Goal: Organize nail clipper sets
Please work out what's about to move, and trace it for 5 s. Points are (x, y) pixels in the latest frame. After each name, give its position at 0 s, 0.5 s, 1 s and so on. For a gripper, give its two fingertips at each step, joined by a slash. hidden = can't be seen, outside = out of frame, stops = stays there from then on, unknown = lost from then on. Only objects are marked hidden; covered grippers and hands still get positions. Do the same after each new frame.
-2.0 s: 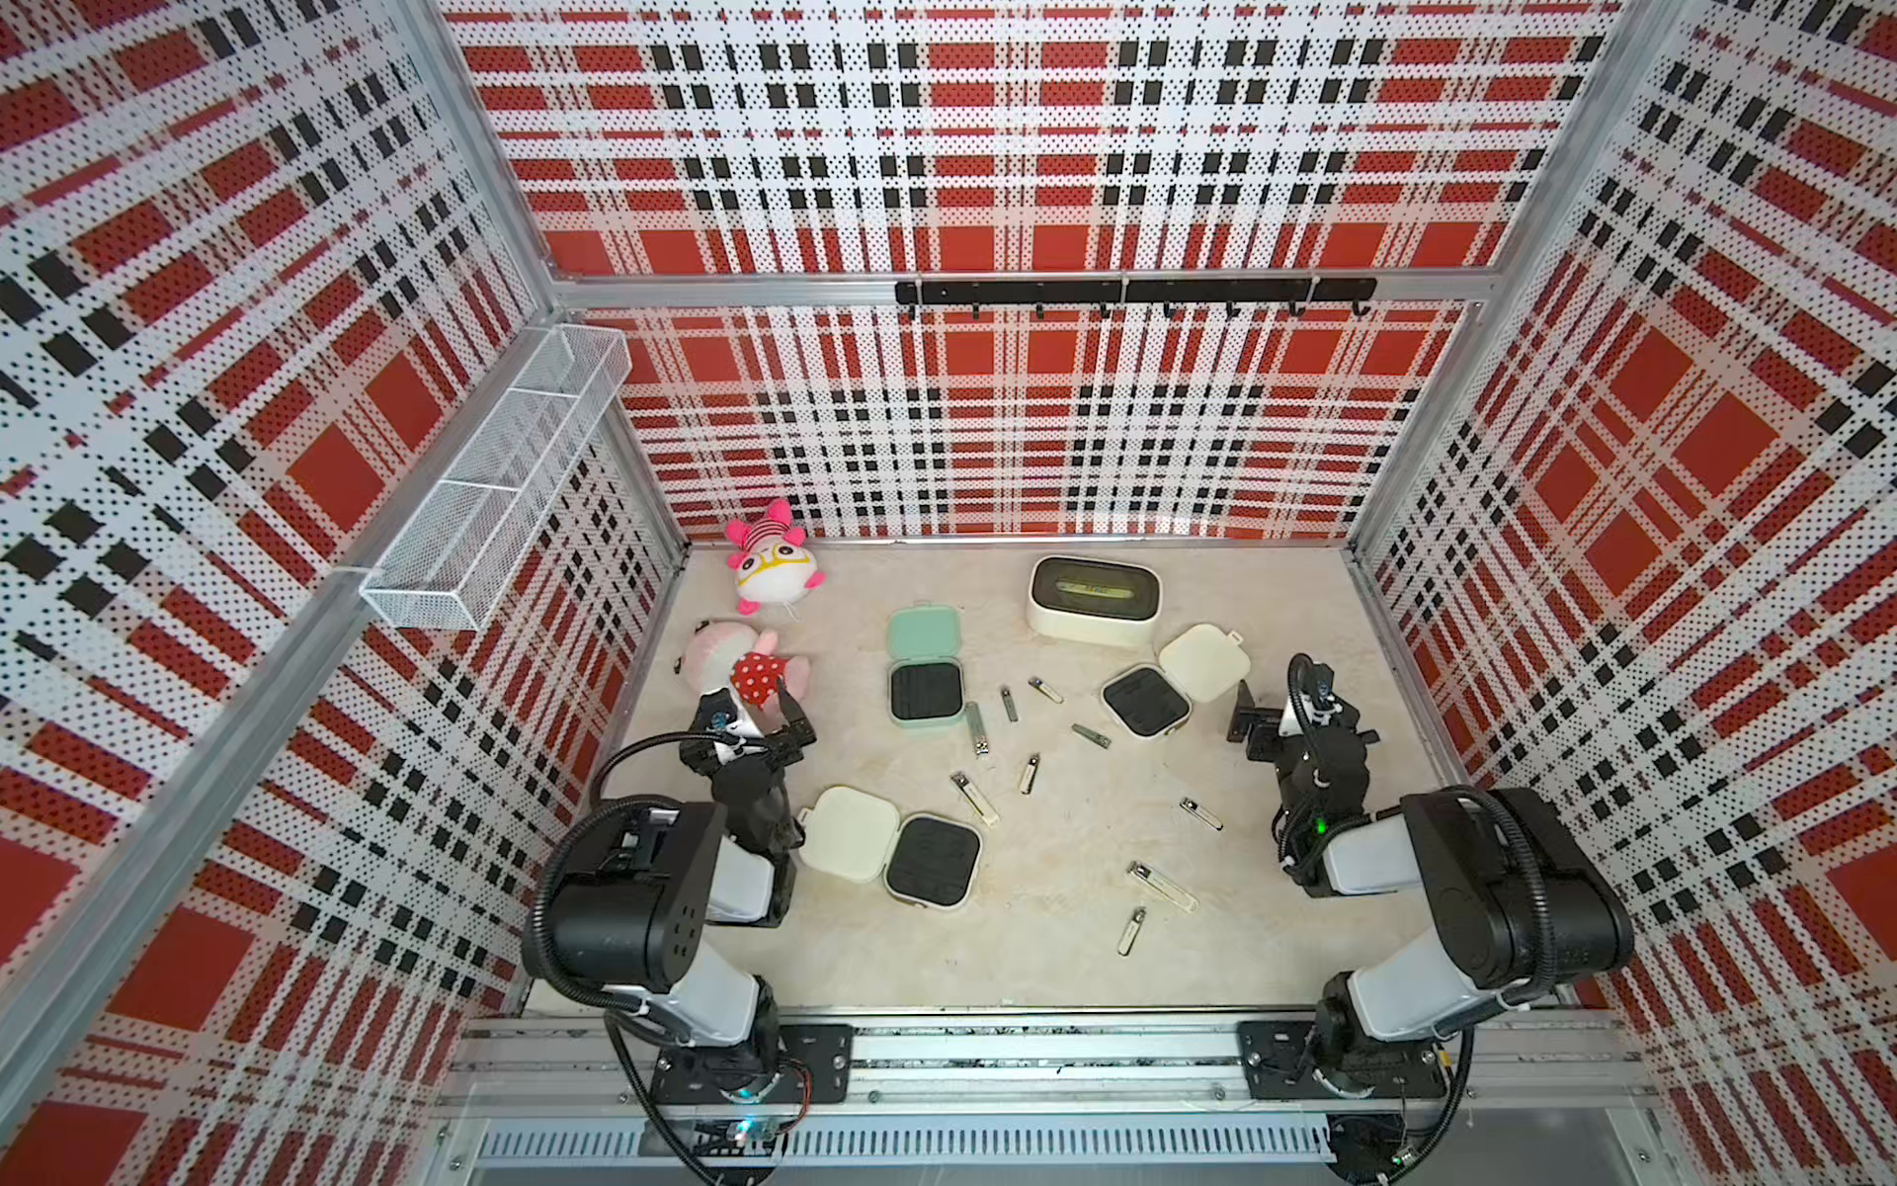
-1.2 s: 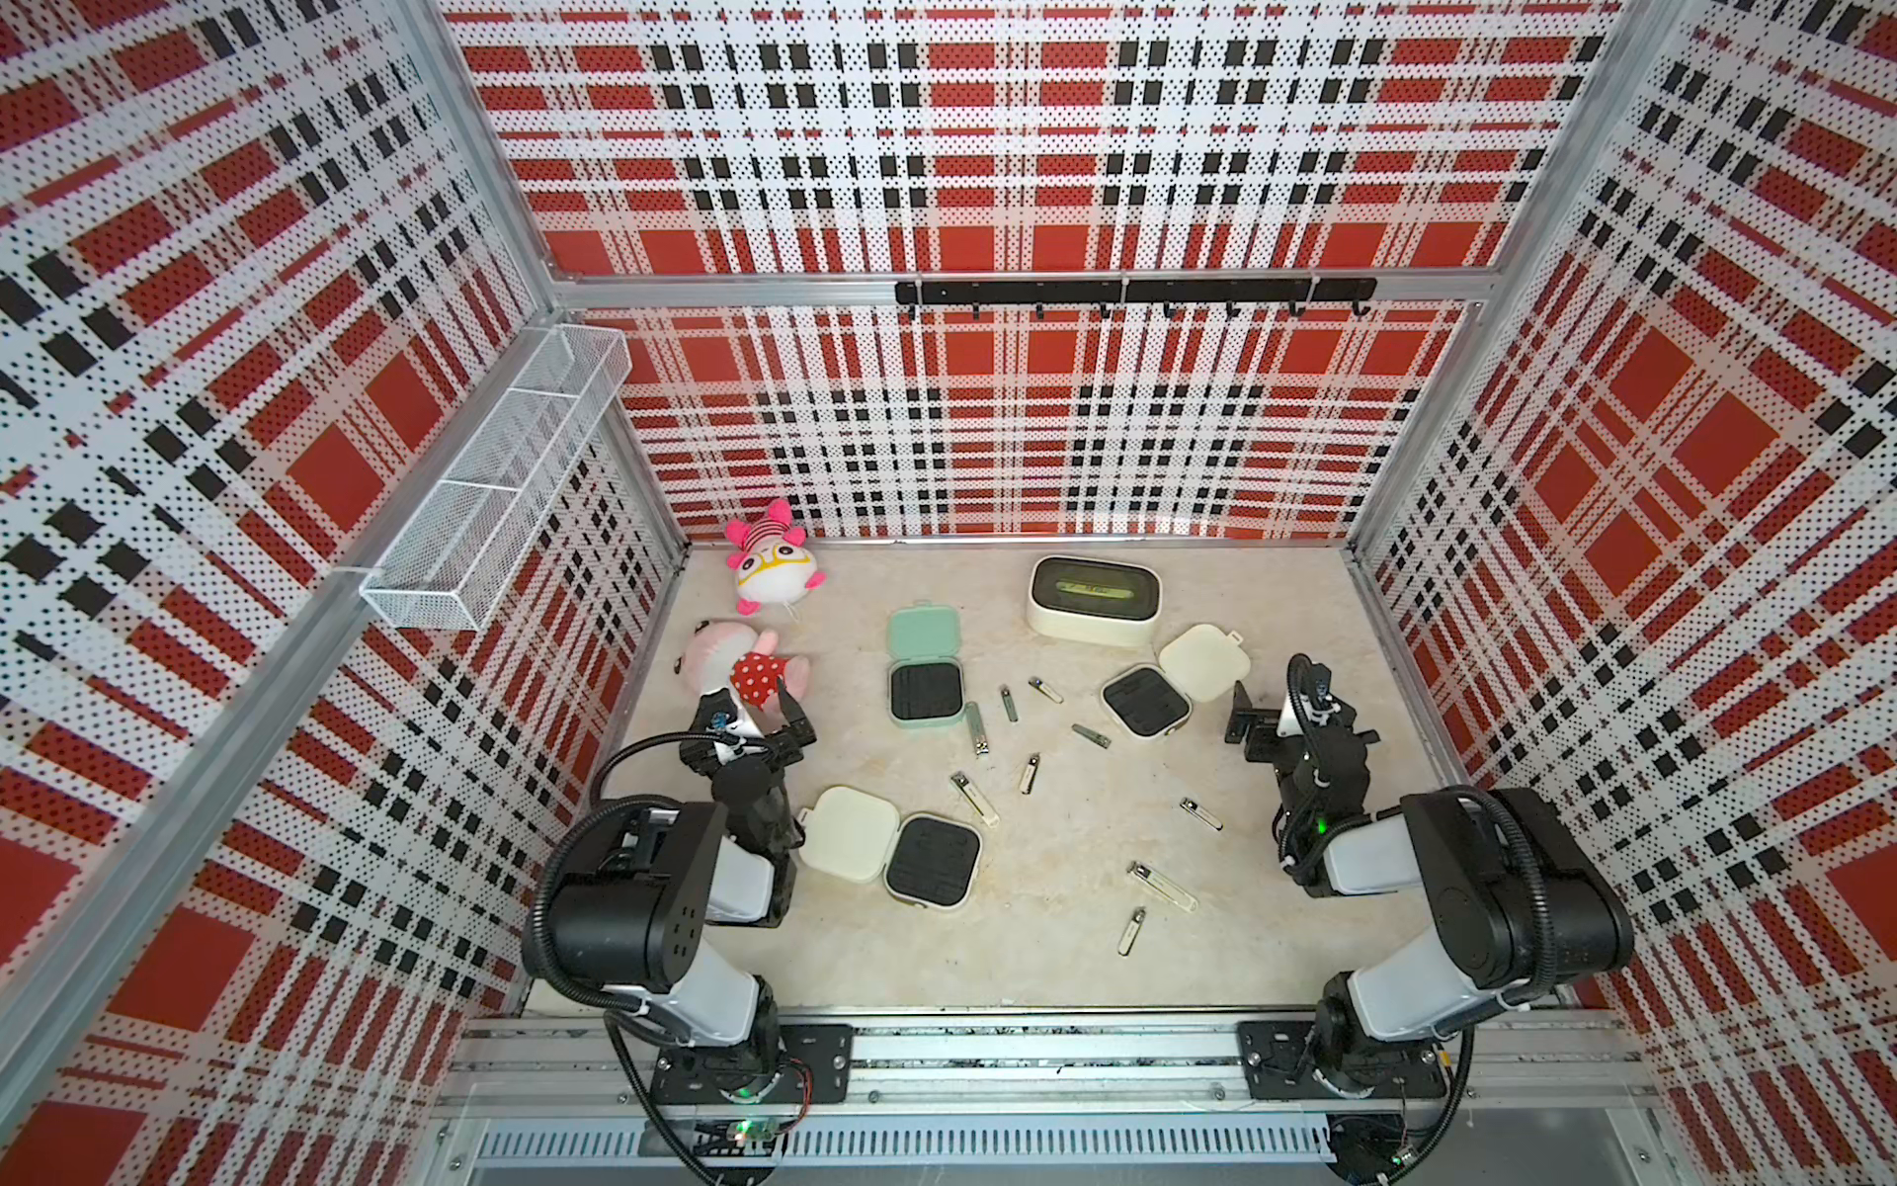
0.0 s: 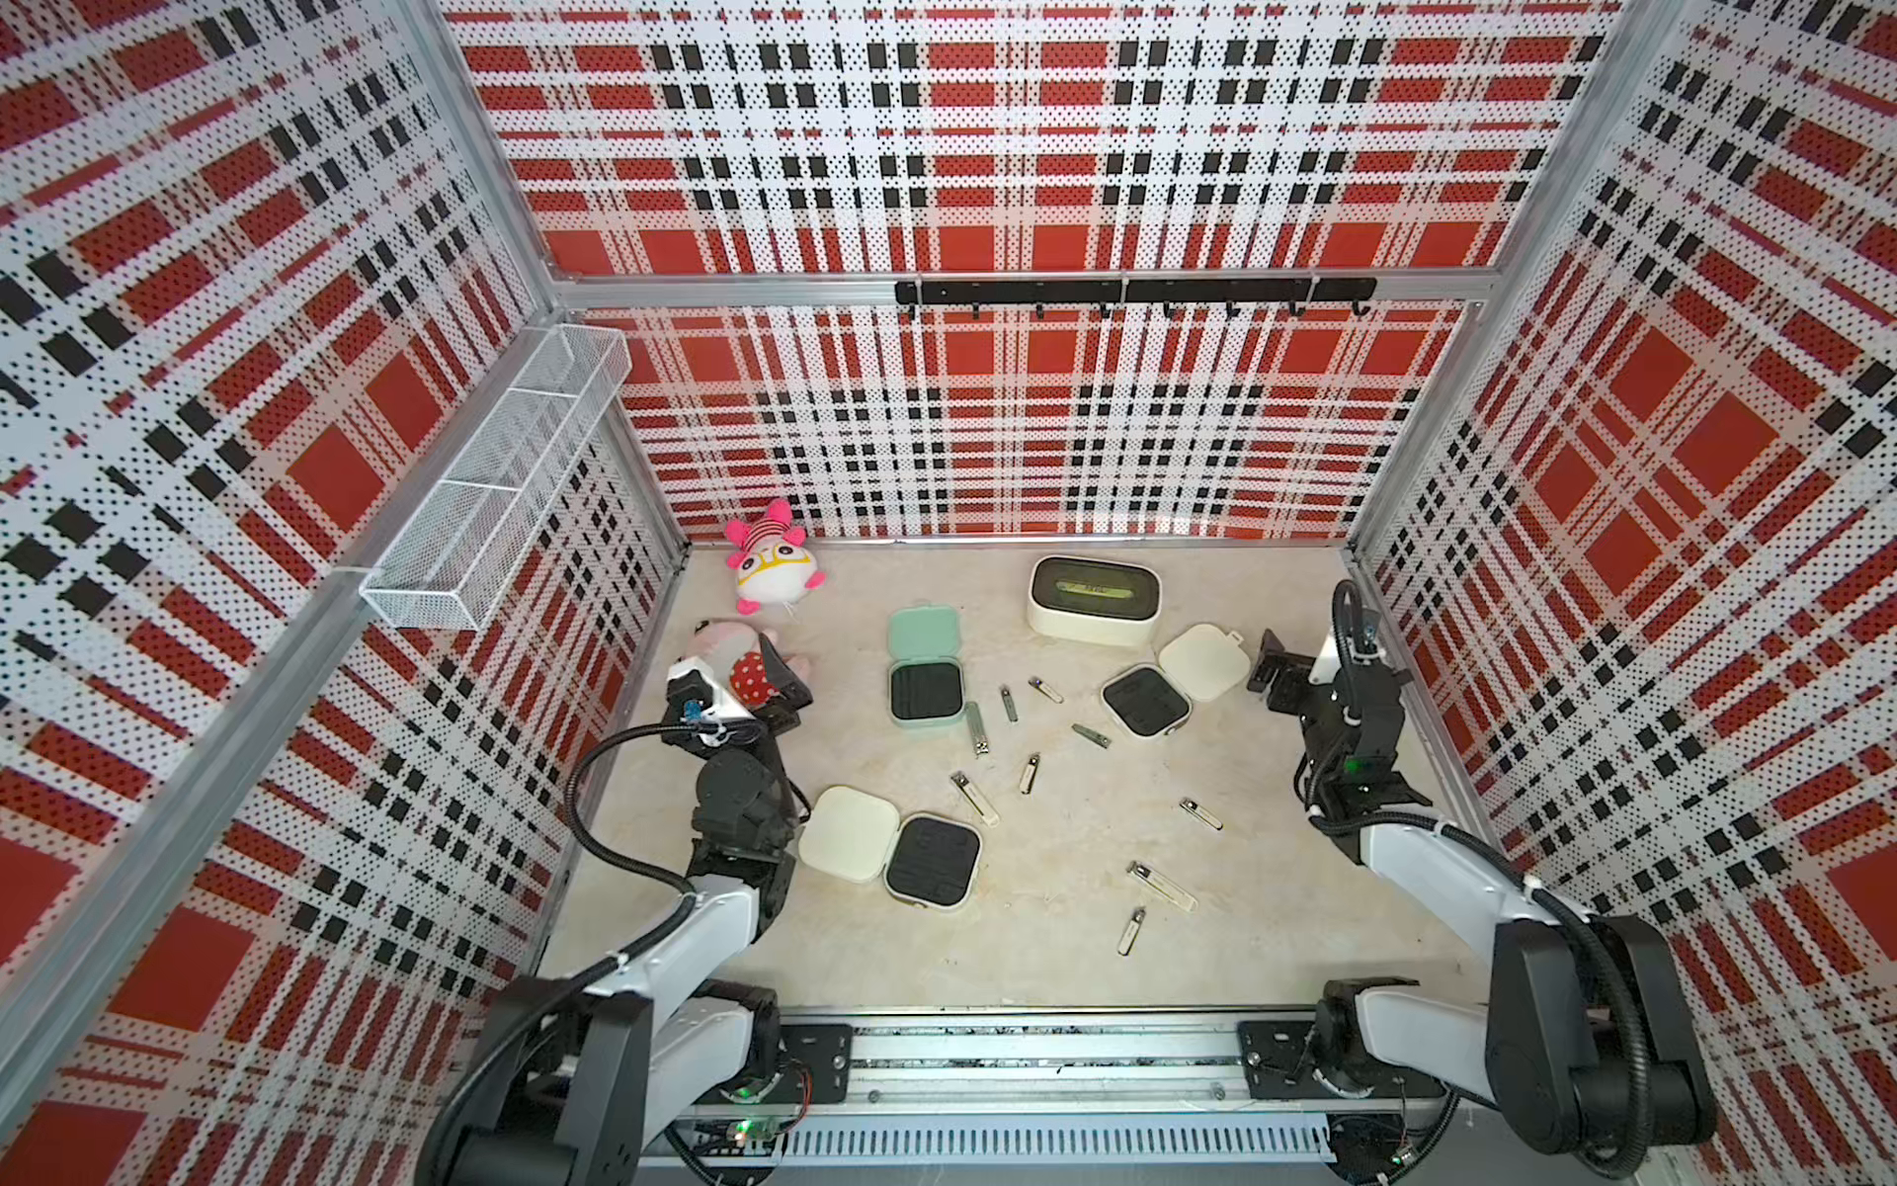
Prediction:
cream hinged clipper case: (889, 845) (889, 845) (889, 845) (889, 845) (889, 845) (889, 845) (889, 845) (895, 842) (901, 837) (908, 817) (922, 803)
robot's left gripper: (684, 673)/(762, 636) (740, 640)/(799, 609) (912, 754)/(953, 741) (846, 811)/(891, 782) (822, 797)/(866, 760) (827, 793)/(874, 757) (851, 836)/(898, 802) (870, 900)/(921, 864) (887, 883)/(936, 842) (882, 845)/(931, 806) (895, 821)/(942, 784)
robot's right gripper: (1271, 632)/(1345, 650) (1237, 695)/(1282, 718) (1066, 727)/(1106, 730) (960, 776)/(1006, 765) (944, 775)/(983, 762) (948, 794)/(983, 780) (959, 790)/(975, 783) (972, 786)/(985, 782) (984, 773)/(997, 768) stops

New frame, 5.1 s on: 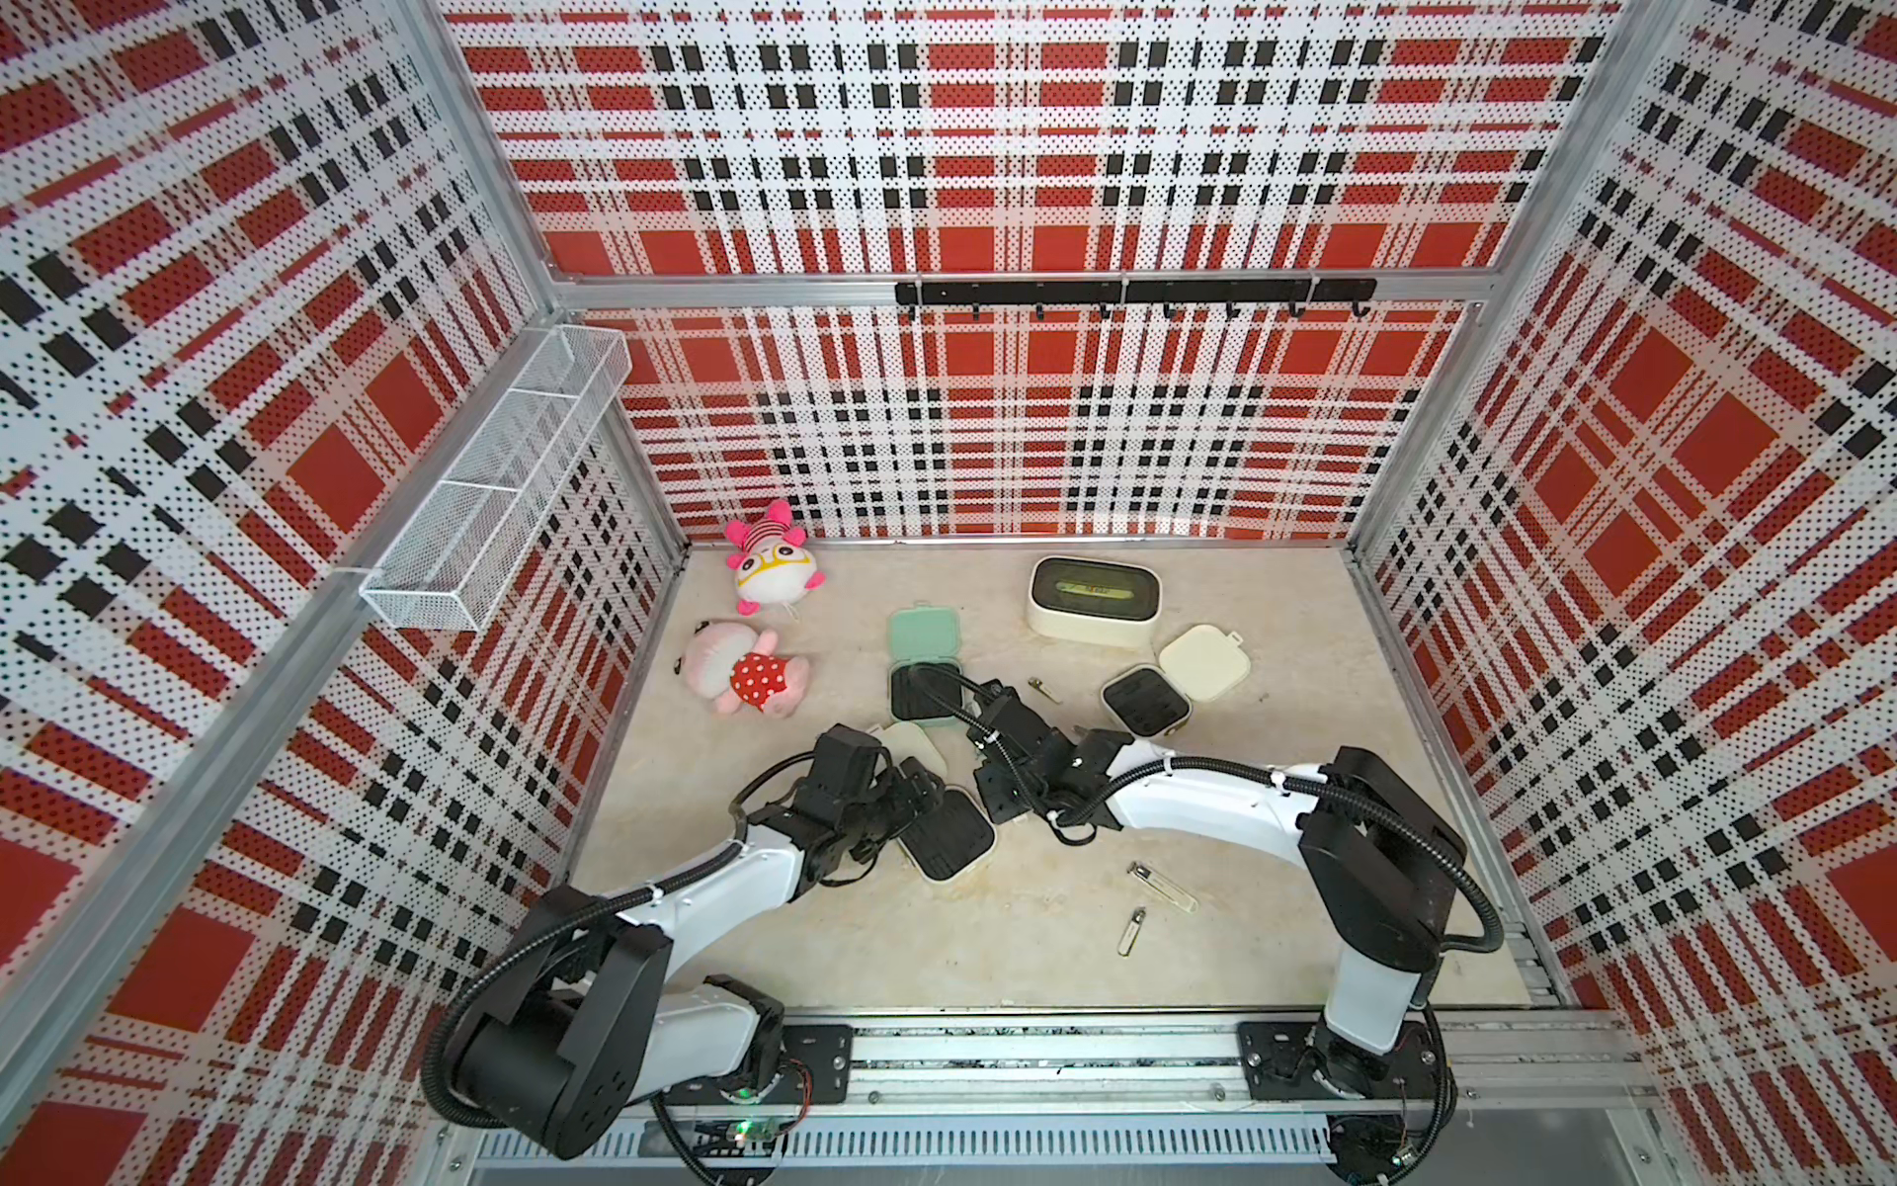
robot's left gripper: (894, 820)/(942, 783) (842, 774)/(875, 741) (872, 754)/(895, 728) (877, 756)/(899, 731) (877, 768)/(900, 742) stops
robot's right gripper: (989, 779)/(1002, 774) (950, 788)/(962, 783) (931, 802)/(944, 797) (925, 807)/(937, 801) (923, 813)/(936, 808) (923, 816)/(935, 810) (929, 826)/(940, 820) stops

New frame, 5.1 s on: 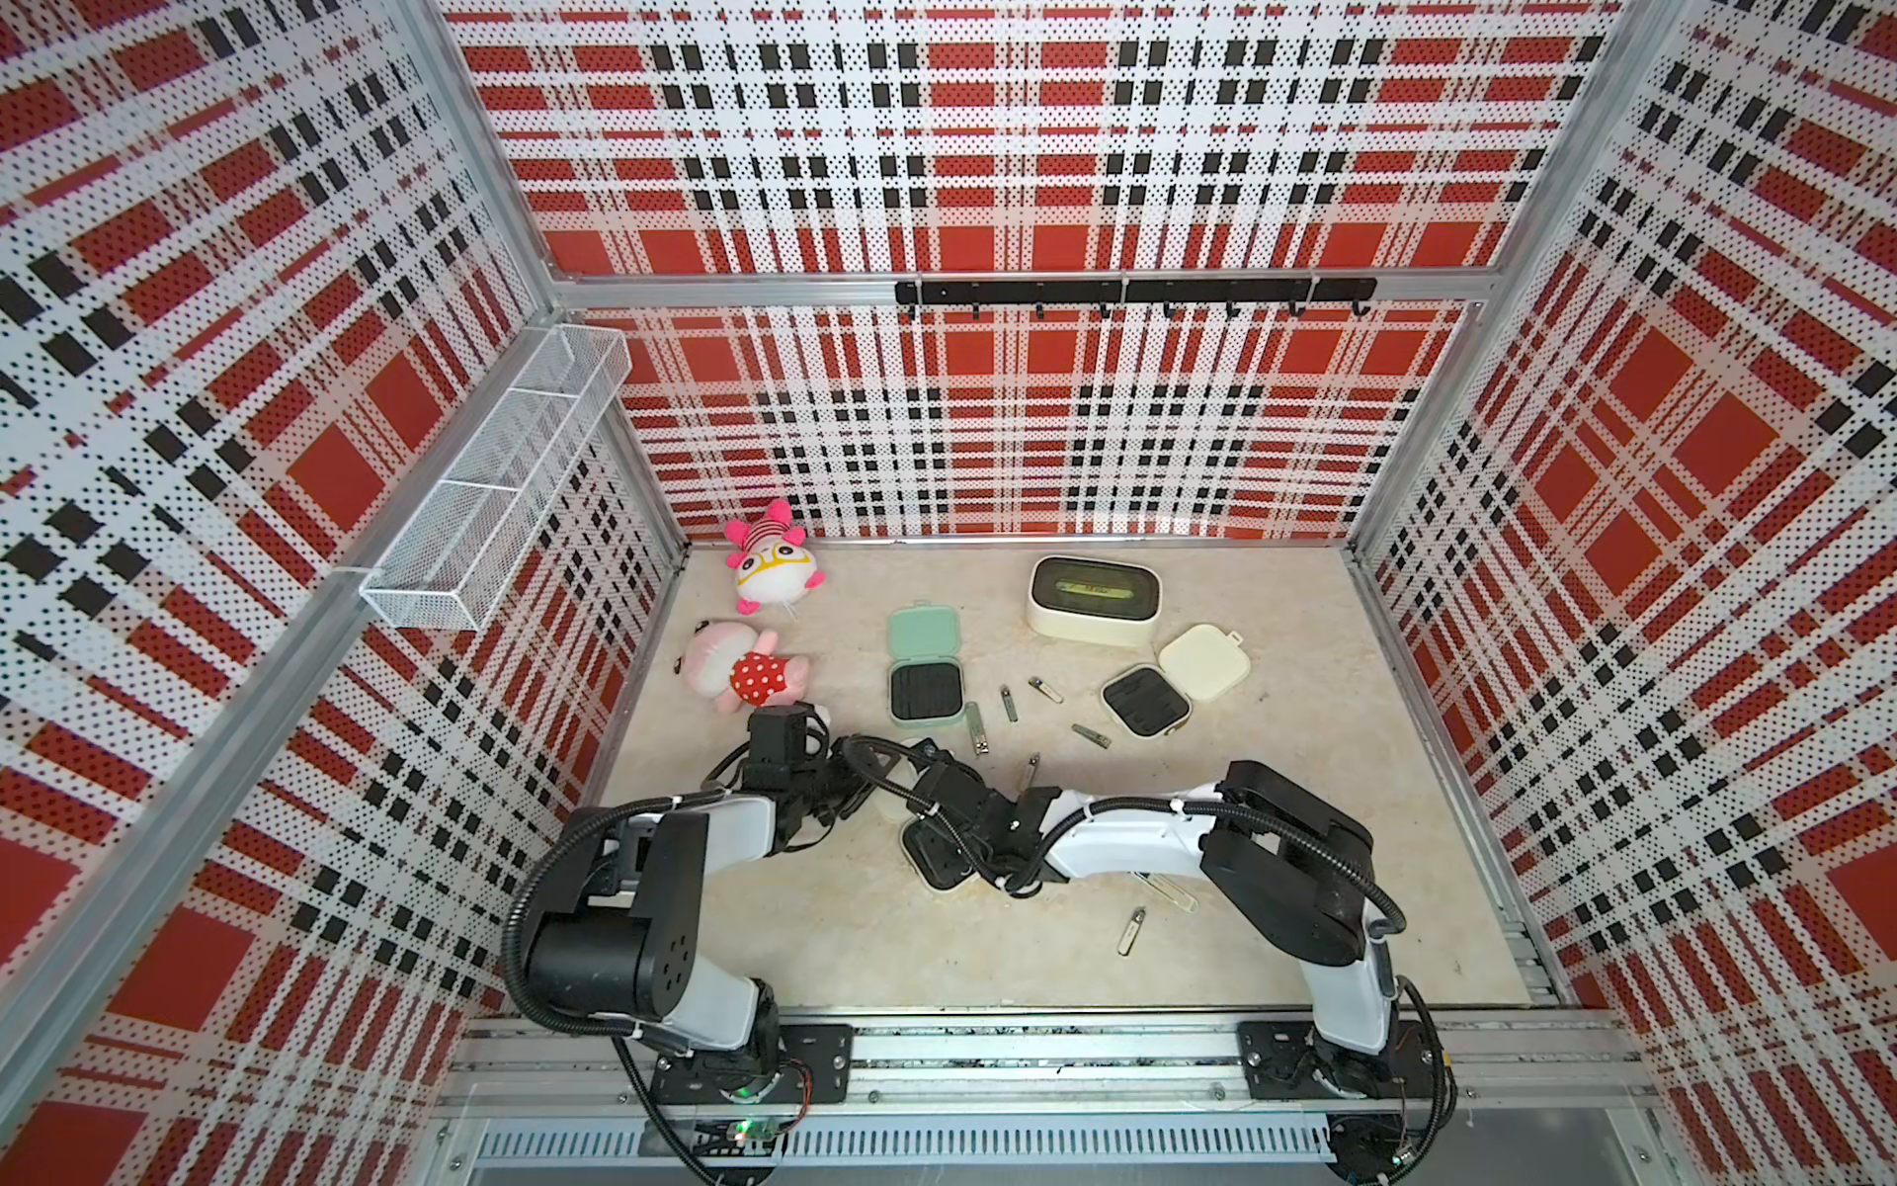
robot's right gripper: (929, 837)/(942, 829) (921, 848)/(948, 832) (921, 854)/(961, 830) (933, 832)/(951, 822) (928, 818)/(939, 812) (928, 824)/(938, 819) (932, 831)/(941, 827) (930, 833)/(943, 827) (937, 792)/(973, 779) (1076, 817)/(1102, 815) (1108, 898)/(1150, 902)

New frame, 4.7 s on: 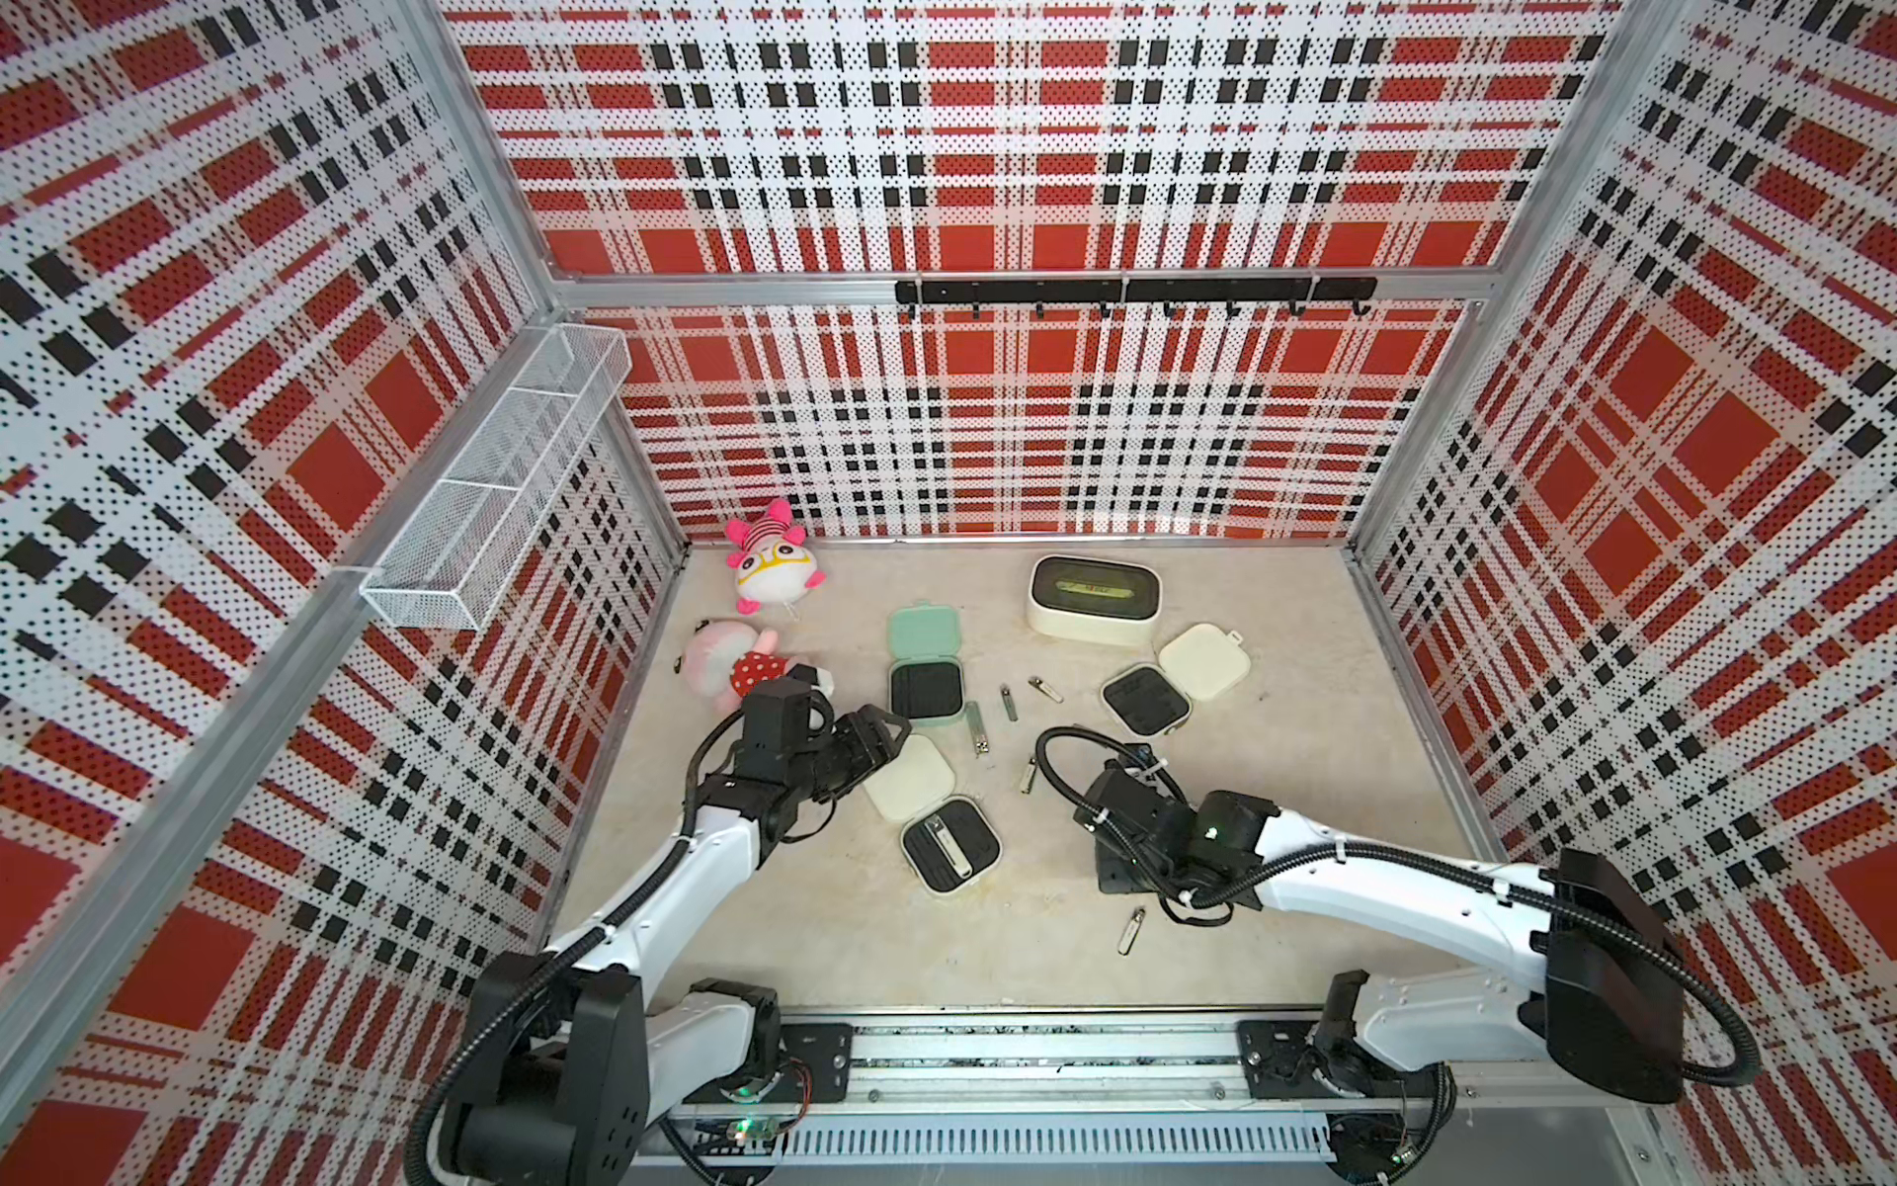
small cream nail clipper: (1129, 931) (1129, 931) (1127, 930) (1114, 924) hidden hidden hidden hidden hidden (969, 842) (969, 842)
robot's right gripper: (1103, 858)/(1135, 859) (1109, 908)/(1147, 913) (1113, 918)/(1140, 921) (1107, 910)/(1118, 912) (1045, 859)/(1053, 858) (961, 810)/(968, 806) (945, 815)/(951, 811) (944, 820)/(950, 815) stops

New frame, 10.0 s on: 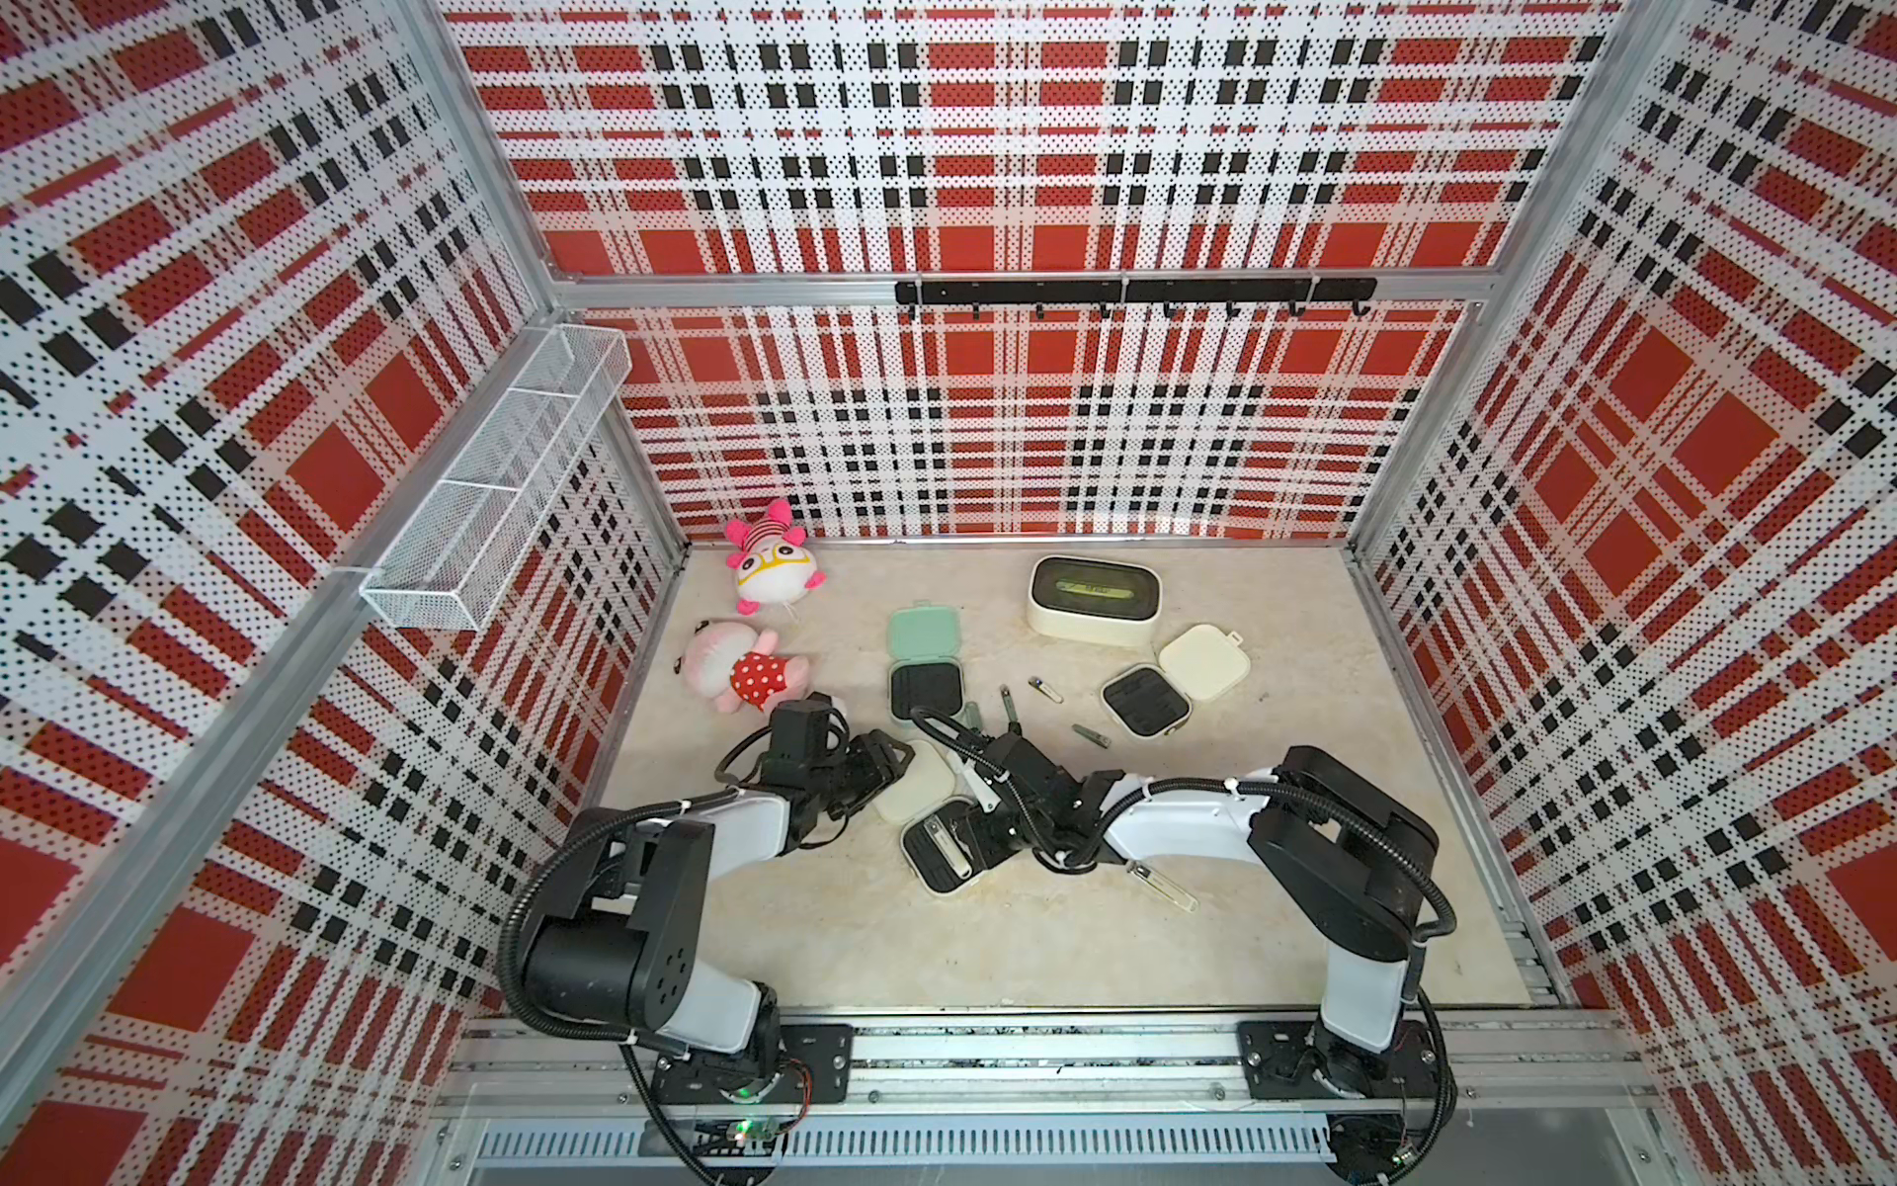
robot's right gripper: (960, 835)/(963, 833) (951, 827)/(966, 819) (936, 818)/(957, 807) (937, 829)/(961, 815) (946, 835)/(967, 824) (946, 836)/(965, 825) (943, 818)/(975, 802) (960, 829)/(993, 813) (963, 830)/(986, 818) (964, 829)/(986, 818) (984, 796)/(1024, 781)

